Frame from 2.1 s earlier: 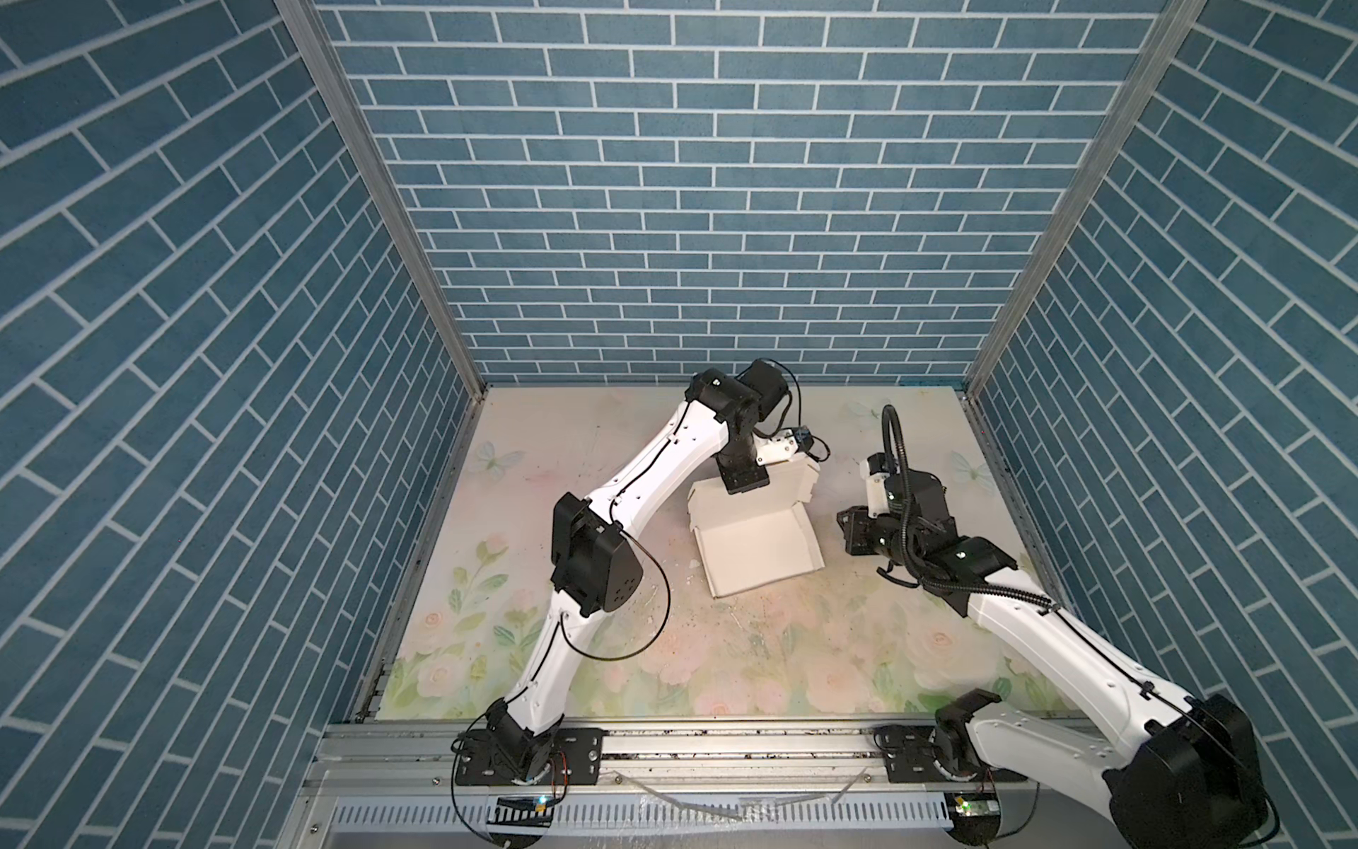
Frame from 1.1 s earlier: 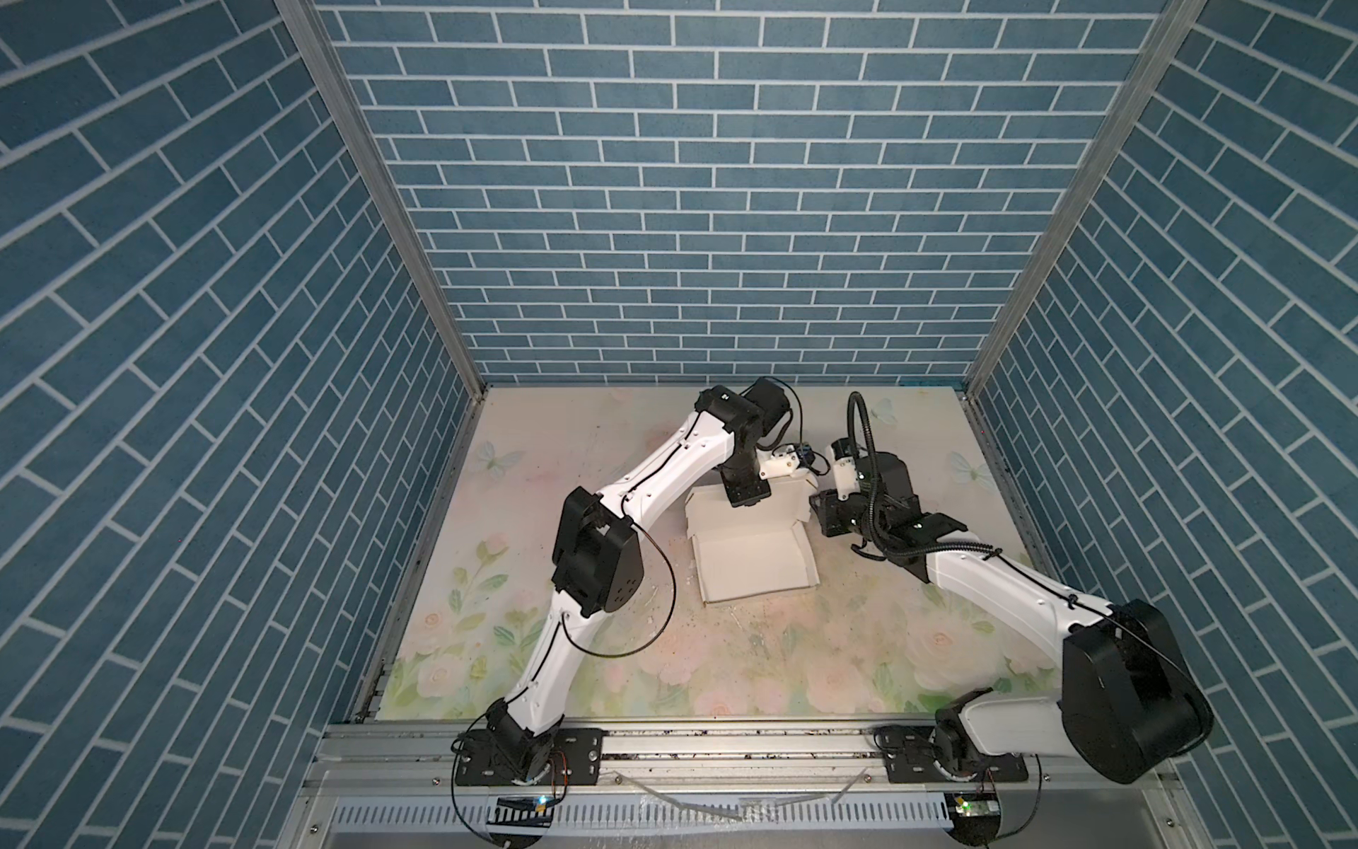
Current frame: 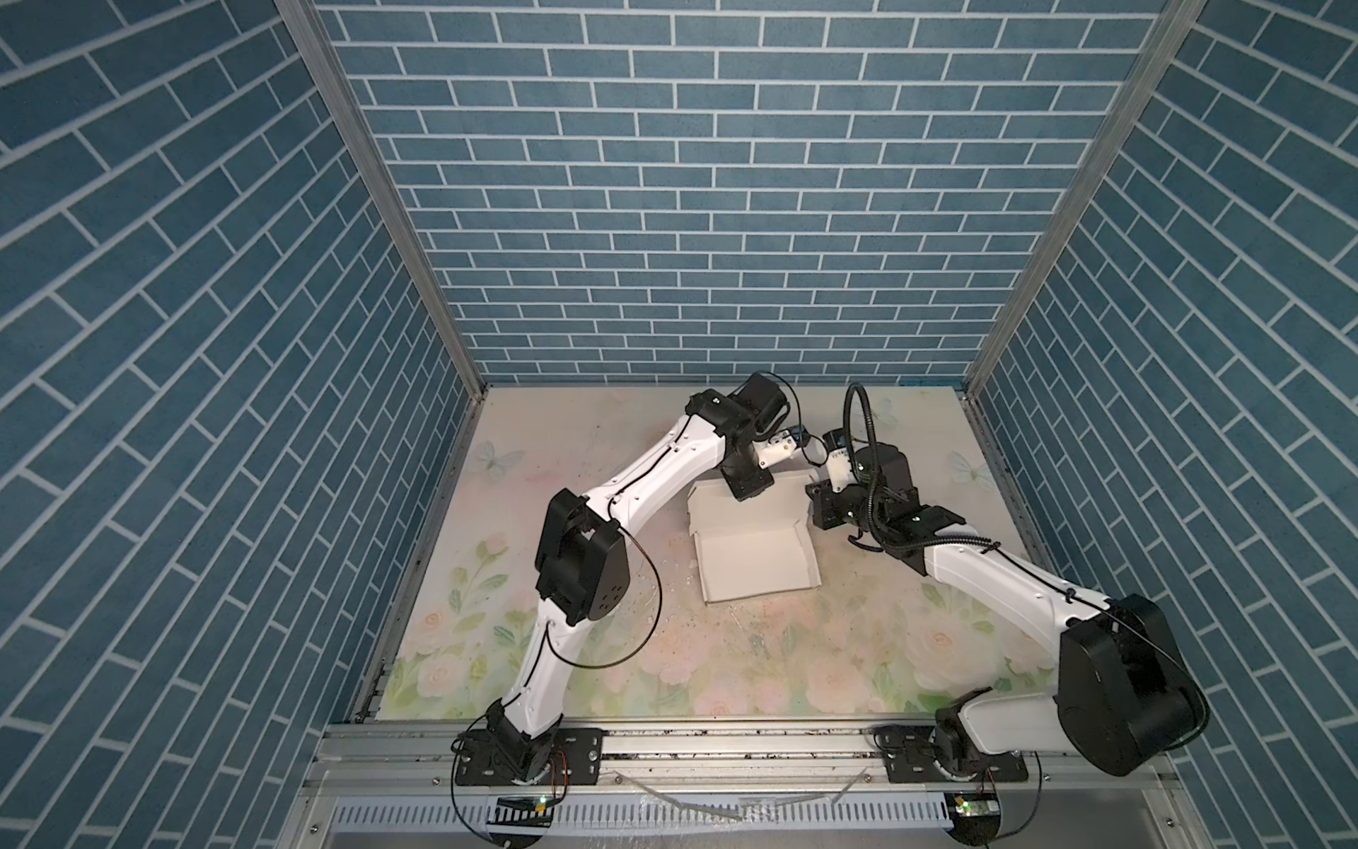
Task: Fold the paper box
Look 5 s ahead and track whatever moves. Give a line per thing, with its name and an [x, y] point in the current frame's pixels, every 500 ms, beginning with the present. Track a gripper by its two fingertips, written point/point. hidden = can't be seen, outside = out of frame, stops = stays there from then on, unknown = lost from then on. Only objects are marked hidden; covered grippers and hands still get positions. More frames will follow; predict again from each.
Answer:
robot's left gripper: [746, 476]/[756, 492] [692, 438]/[718, 460] [643, 456]/[667, 467] [672, 463]/[693, 471] [690, 463]/[700, 466] [702, 464]/[703, 465] [700, 471]/[701, 471] [697, 482]/[697, 482] [693, 491]/[694, 491] [692, 501]/[692, 501] [688, 512]/[689, 513]
robot's right gripper: [808, 488]/[809, 488] [809, 488]/[809, 488] [810, 493]/[810, 493] [810, 495]/[811, 494] [810, 495]/[810, 495] [811, 494]/[811, 494] [809, 491]/[809, 491] [806, 493]/[807, 493] [802, 506]/[803, 506] [801, 513]/[802, 513] [796, 525]/[797, 525]

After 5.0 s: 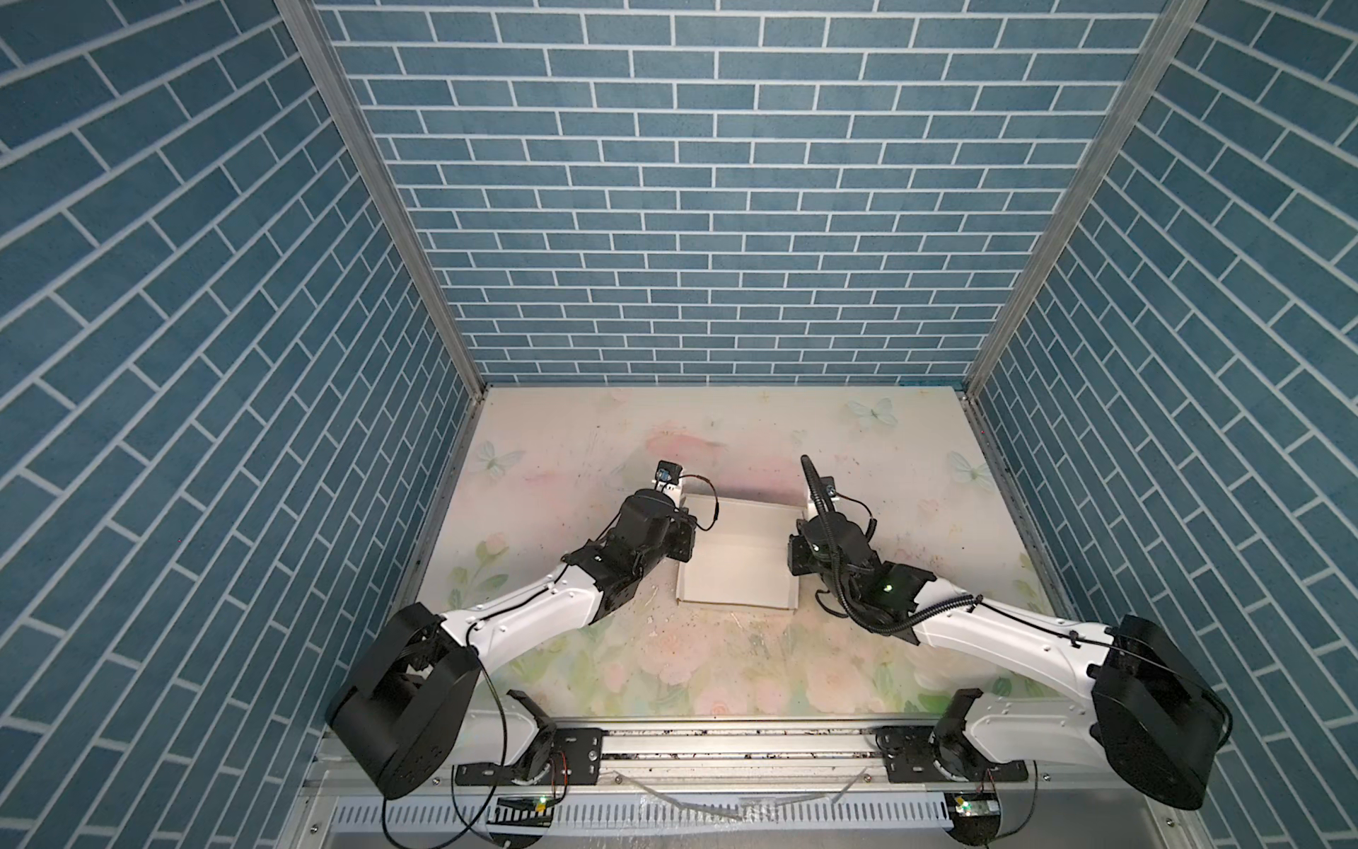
white paper box: [741, 552] [736, 560] [734, 569] [731, 578] [731, 587] [734, 595] [737, 602] [735, 609] [727, 613] stops
robot's left gripper: [688, 512]/[689, 513] [685, 522]/[686, 522] [682, 534]/[683, 534] [676, 552]/[676, 552] [685, 562]/[686, 562] [686, 565]/[687, 565] [685, 567]/[686, 567] [671, 578]/[671, 578] [671, 584]/[672, 584] stops
robot's right gripper: [796, 525]/[797, 525] [794, 536]/[795, 536] [791, 549]/[791, 549] [781, 567]/[786, 566] [768, 584]/[784, 578] [780, 608]/[801, 596] [780, 603]/[808, 574] [819, 563]/[853, 558] [779, 578]/[809, 574] [725, 582]/[752, 567] [707, 604]/[728, 580]

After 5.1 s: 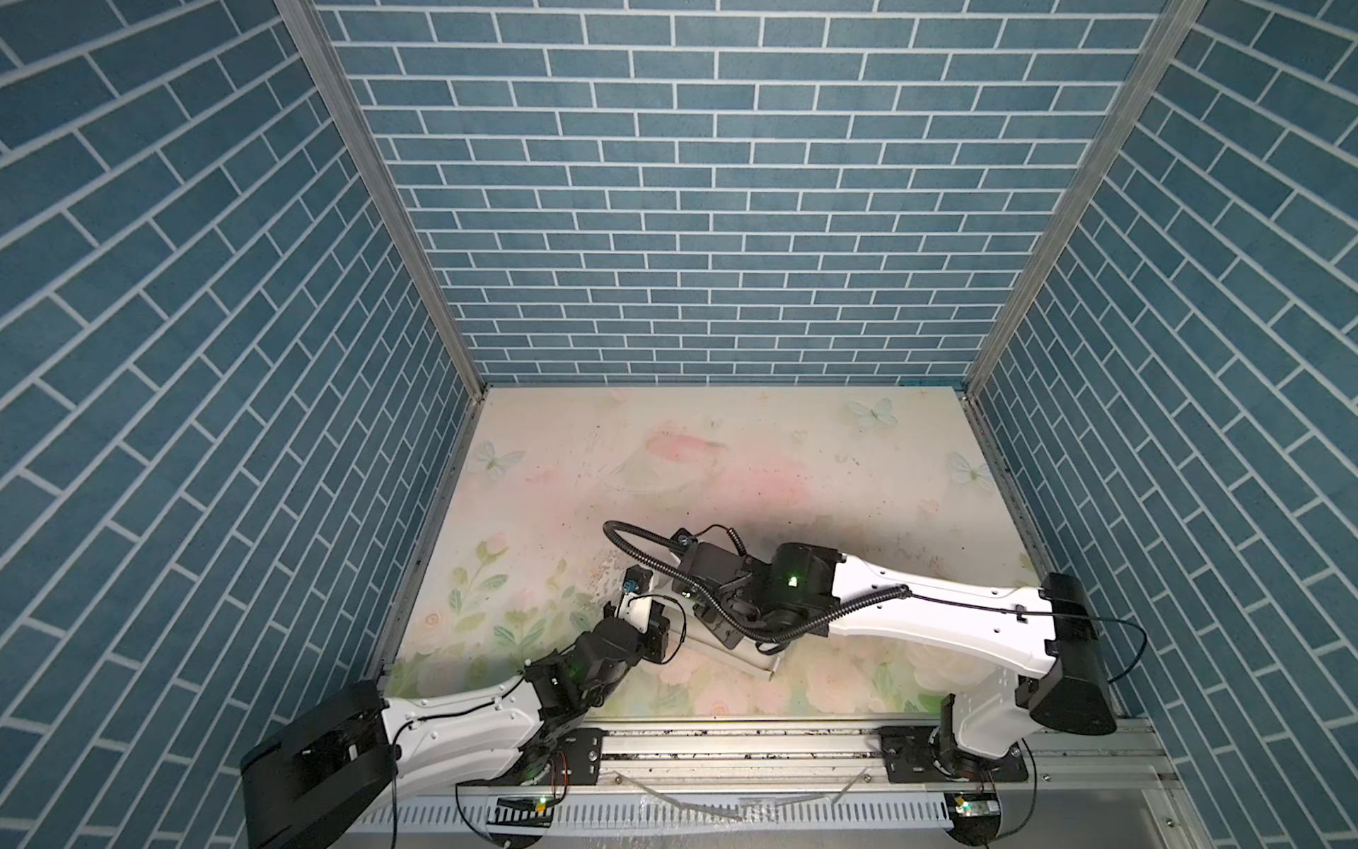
white paper box: [721, 622] [721, 623] [722, 624] [723, 624] [730, 622] [741, 617] [751, 613] stops
robot's left gripper: [667, 593]/[668, 594] [668, 594]/[669, 594] [667, 595]/[668, 595] [662, 601]/[667, 604] [649, 598]/[665, 605] [635, 602]/[654, 610] [630, 580]/[650, 584] [675, 556]/[692, 563] [698, 556]/[713, 565] [703, 556]/[716, 563] [712, 557]/[722, 562]
robot's right gripper: [708, 609]/[728, 585] [694, 631]/[712, 607] [704, 629]/[714, 616] [703, 633]/[707, 627] [707, 636]/[711, 632] [724, 639]/[728, 633] [716, 652]/[730, 635] [759, 617]/[783, 607] [815, 646]/[844, 653] [806, 630]/[828, 641] [800, 627]/[817, 636]

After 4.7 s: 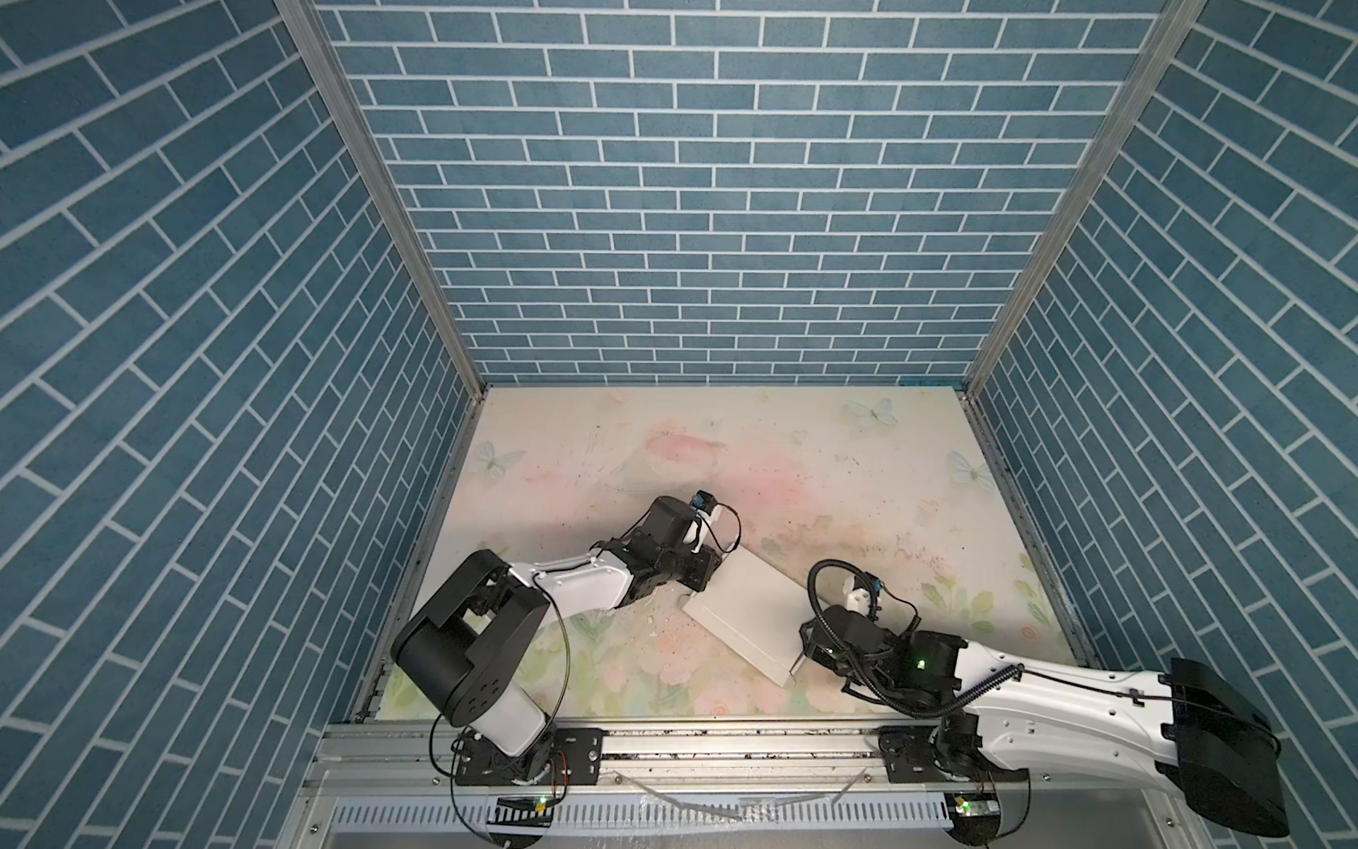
white paper box: [753, 611] [750, 608] [750, 603] [759, 597] [758, 593] [760, 594] [757, 595] [749, 601] [745, 598] [740, 593] [734, 585]
robot's left gripper: [708, 555]/[720, 561] [713, 562]/[723, 567] [714, 560]/[723, 564] [704, 565]/[716, 569] [697, 553]/[706, 555] [695, 570]/[704, 572] [694, 574]/[701, 575] [690, 578]/[696, 579] [690, 578]/[696, 579] [685, 577]/[693, 578] [672, 573]/[686, 575]
robot's right gripper: [803, 628]/[823, 639] [800, 624]/[813, 632] [804, 613]/[812, 618] [807, 589]/[822, 593] [819, 578]/[841, 582] [828, 579]/[850, 582] [826, 579]/[850, 583] [813, 593]/[841, 603] [788, 584]/[812, 599] [761, 582]/[783, 596] [760, 569]/[774, 580]

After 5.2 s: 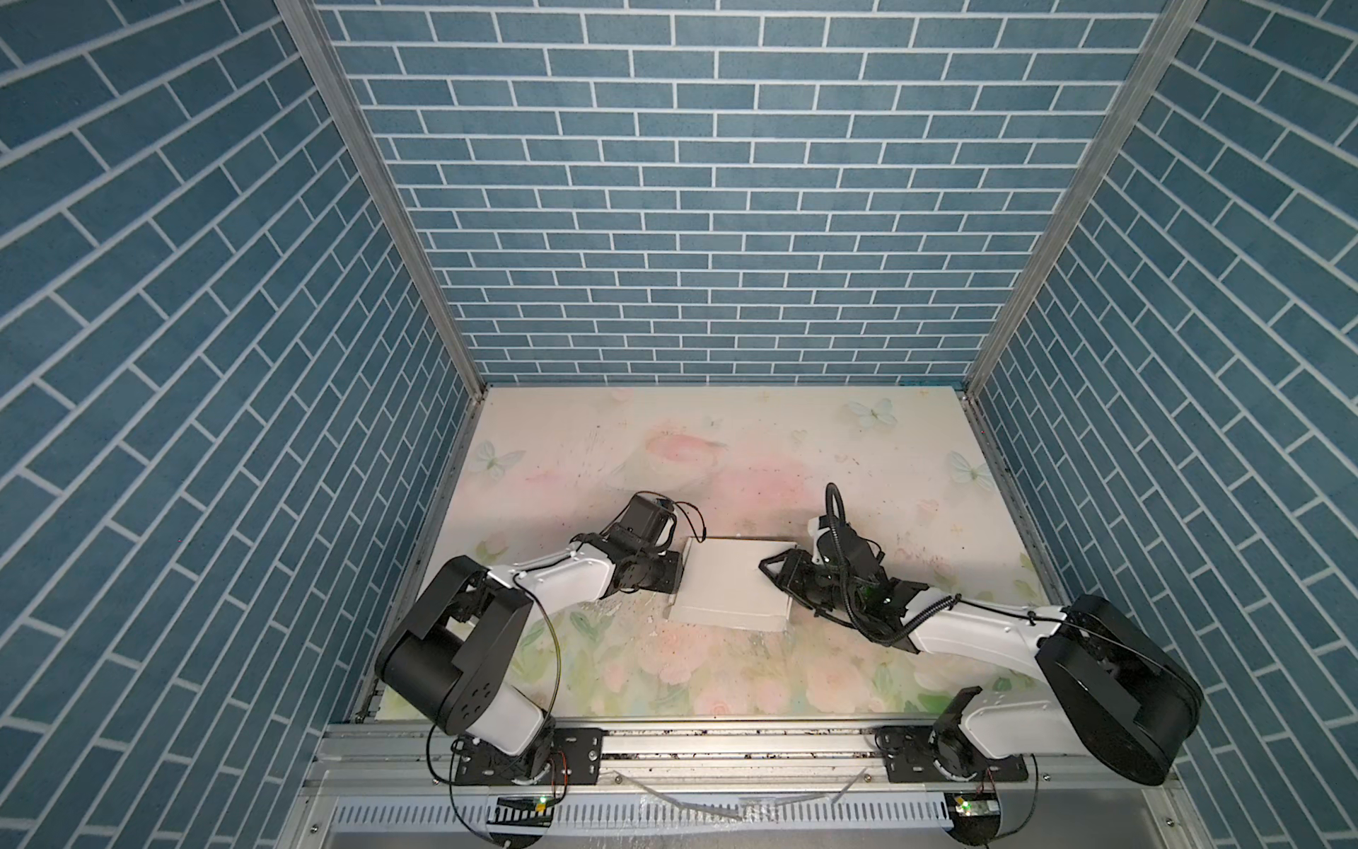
white paper box: [732, 584] [726, 579] [732, 584] [721, 584] [715, 577] [711, 573] [717, 571] [757, 537] [791, 478] [787, 465] [791, 454]
robot's left gripper: [666, 572]/[685, 575] [679, 524]/[704, 529] [664, 556]/[672, 557] [661, 572]/[666, 573] [673, 571]/[677, 571] [671, 568]/[676, 568] [669, 566]/[678, 567] [633, 468]/[679, 471] [682, 439]/[714, 443] [730, 449]/[742, 447] [765, 448]/[766, 444]
robot's right gripper: [760, 566]/[774, 577] [756, 561]/[768, 568] [758, 564]/[778, 573] [745, 563]/[765, 571] [724, 554]/[748, 564] [724, 551]/[739, 559] [731, 551]/[742, 557] [775, 518]/[785, 524] [810, 457]/[818, 463] [807, 438]/[813, 442] [807, 432]/[813, 435]

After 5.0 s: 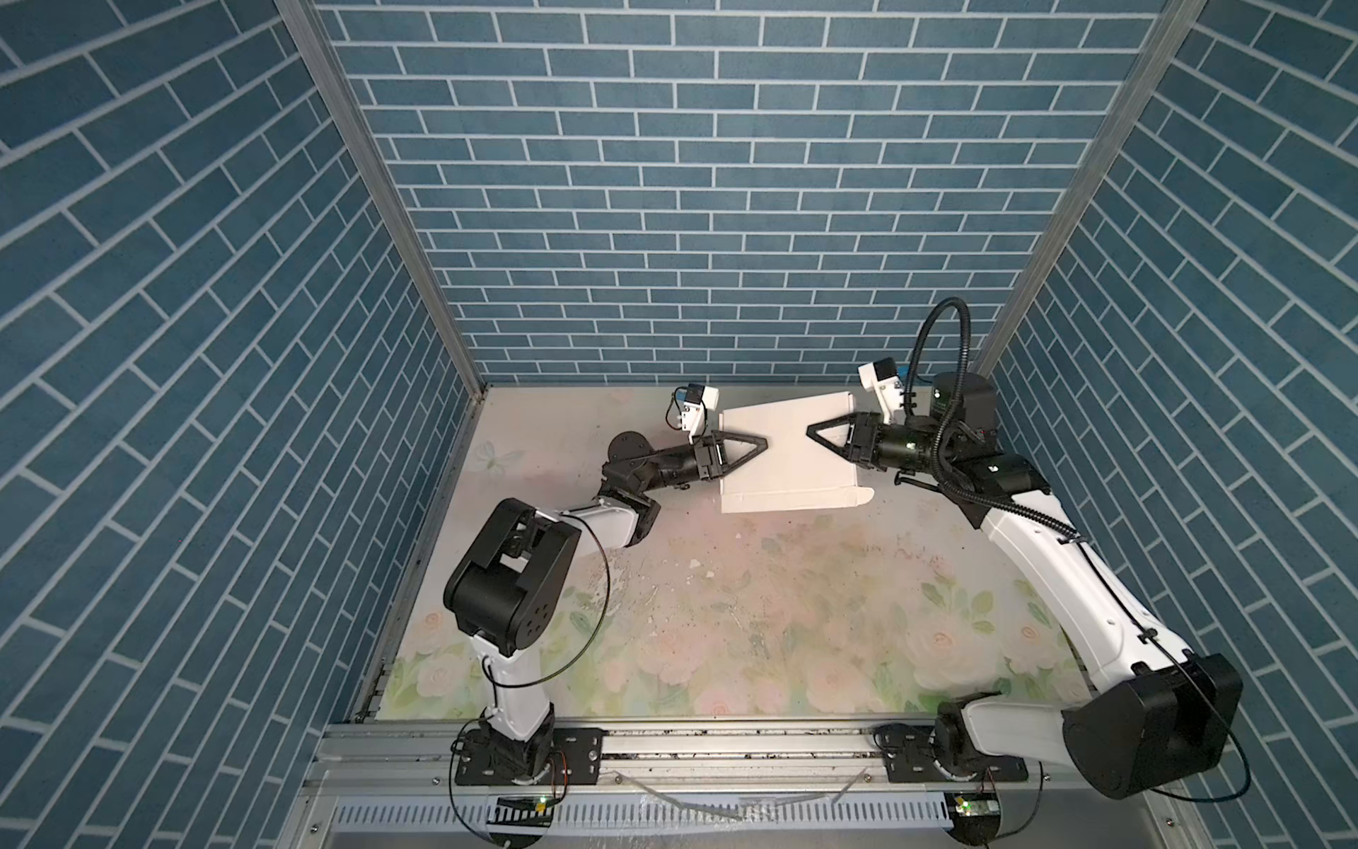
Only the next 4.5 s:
white paper box: [791, 454] [794, 452] [798, 452] [800, 454] [801, 453] [803, 451] [804, 451] [807, 444] [810, 437] [809, 432]
robot's left gripper: [765, 448]/[766, 444] [770, 445]/[770, 438] [775, 445]/[773, 437] [776, 453]/[775, 445] [775, 453]/[776, 447] [778, 446]/[776, 438] [777, 449]/[776, 446] [783, 442]/[783, 439] [786, 430]/[785, 427] [785, 423]/[784, 420]
robot's right gripper: [807, 432]/[813, 435] [810, 429]/[815, 431] [814, 429]/[819, 431] [817, 433]/[822, 435] [820, 431]/[825, 433] [824, 427]/[829, 429] [823, 427]/[828, 429] [825, 423]/[830, 426] [829, 416]/[833, 418] [830, 411]/[834, 413]

